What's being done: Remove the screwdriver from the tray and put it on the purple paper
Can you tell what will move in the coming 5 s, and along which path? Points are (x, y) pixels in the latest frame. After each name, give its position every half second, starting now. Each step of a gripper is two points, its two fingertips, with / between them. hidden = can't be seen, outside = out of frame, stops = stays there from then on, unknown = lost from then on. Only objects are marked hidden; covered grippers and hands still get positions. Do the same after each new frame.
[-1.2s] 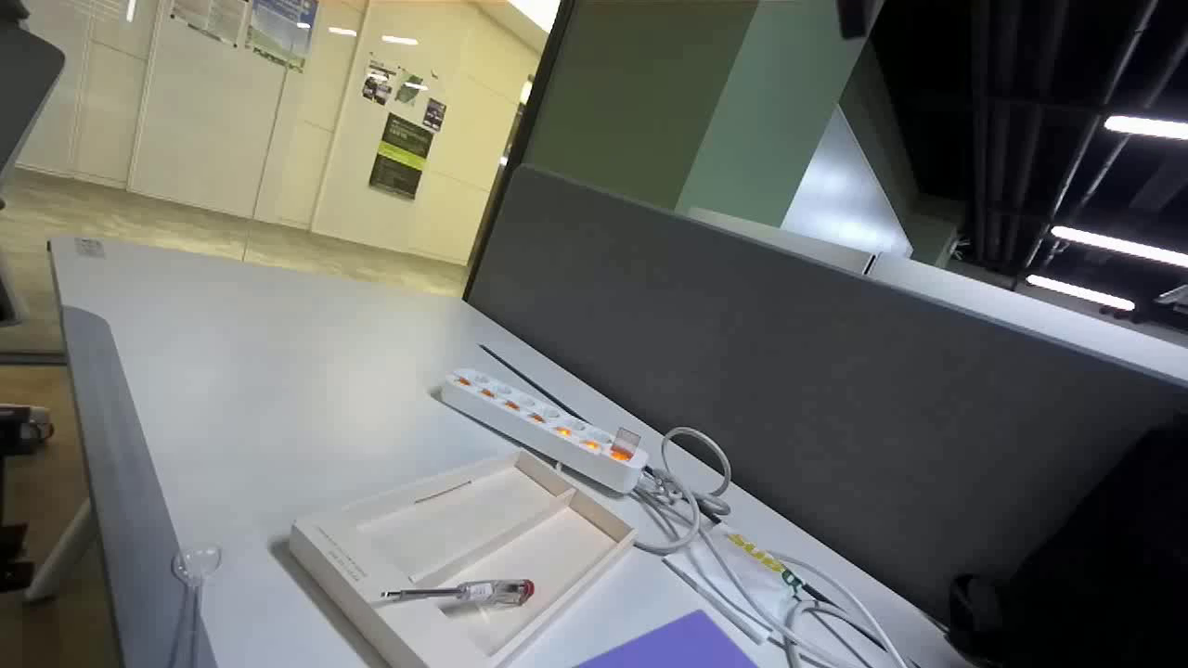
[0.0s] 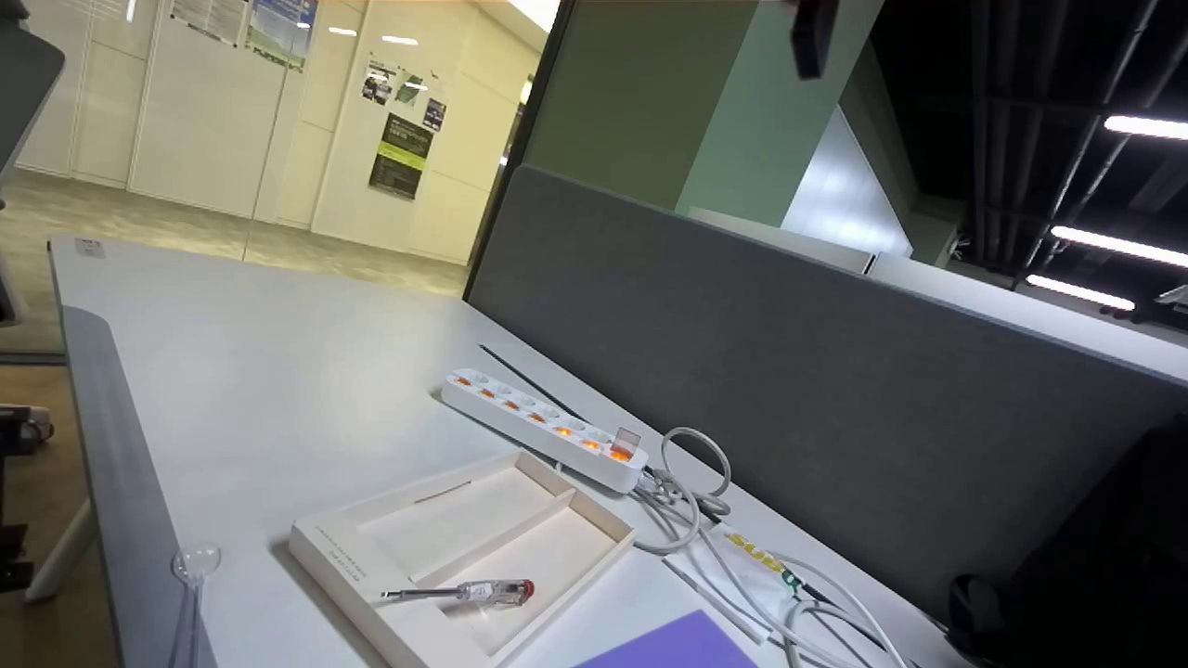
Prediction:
clear screwdriver with red cap: (460, 594) (460, 594) (460, 594) (460, 594) (460, 594) (460, 594) (460, 594) (458, 591) (455, 588) (467, 579) (540, 553)
black two-finger gripper: (809, 72)/(1104, 78) (655, 240)/(875, 264) (517, 325)/(639, 376) (437, 363)/(527, 429) (451, 390)/(527, 456) (428, 466)/(482, 543) (405, 508)/(452, 592) (400, 539)/(435, 606) (407, 564)/(426, 598) (426, 579)/(434, 587) (498, 553)/(507, 561)

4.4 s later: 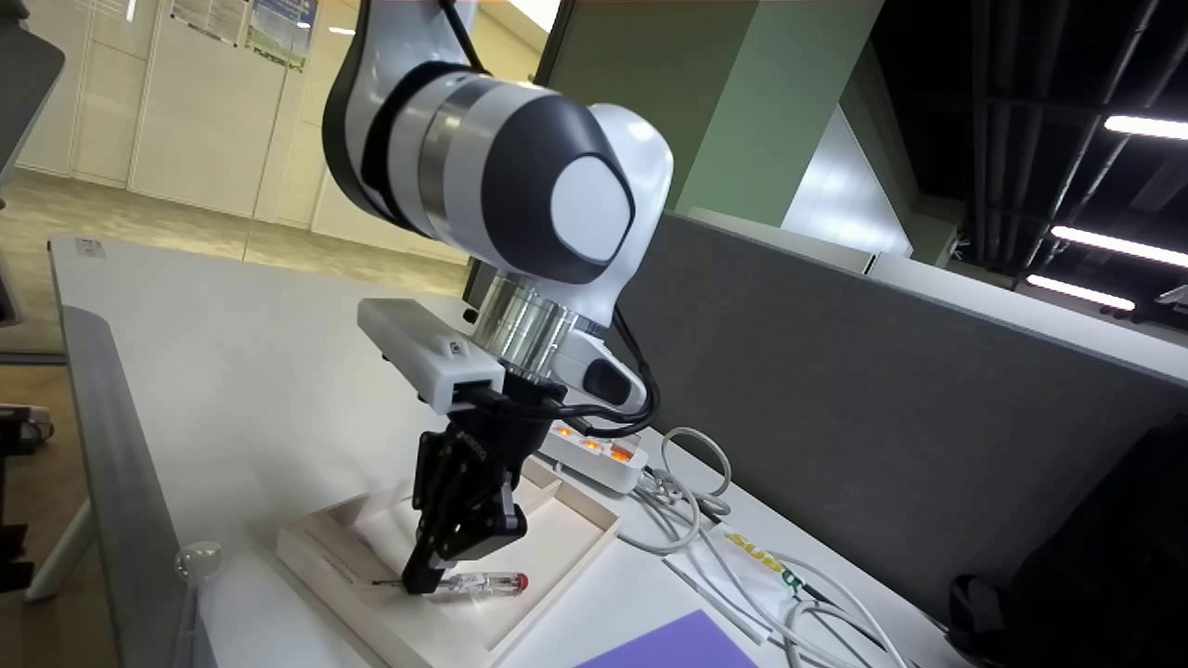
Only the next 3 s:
clear screwdriver with red cap: (453, 584) (526, 559) (594, 548) (626, 620) hidden hidden hidden
black two-finger gripper: (412, 584)/(419, 592) (484, 559)/(492, 566) (550, 548)/(559, 555) (577, 627)/(586, 633) (579, 666)/(593, 666) (562, 666)/(595, 666) (549, 666)/(598, 666)

